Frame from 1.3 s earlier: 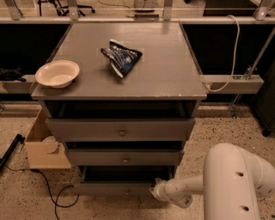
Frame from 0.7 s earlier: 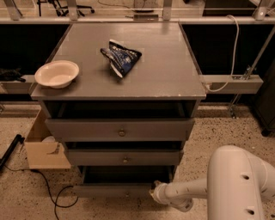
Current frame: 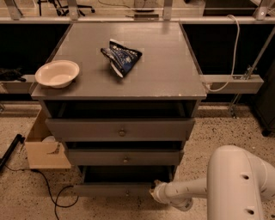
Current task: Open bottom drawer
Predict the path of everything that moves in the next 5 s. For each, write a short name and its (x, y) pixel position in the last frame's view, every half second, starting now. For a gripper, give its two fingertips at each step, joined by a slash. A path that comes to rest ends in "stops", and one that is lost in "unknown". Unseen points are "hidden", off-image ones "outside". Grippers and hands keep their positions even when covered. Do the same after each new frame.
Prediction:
grey drawer with round knob: (125, 180) (125, 182) (124, 183) (124, 184) (124, 185) stops
white robot gripper with yellow fingers: (150, 190)/(155, 182) (150, 192)/(156, 183) (151, 196)/(156, 186) (151, 197)/(156, 188) (151, 199)/(156, 189) (151, 199)/(156, 189) (151, 199)/(156, 190) (146, 208)/(158, 189) (144, 215)/(164, 184) (148, 211)/(162, 188) (151, 206)/(160, 191)

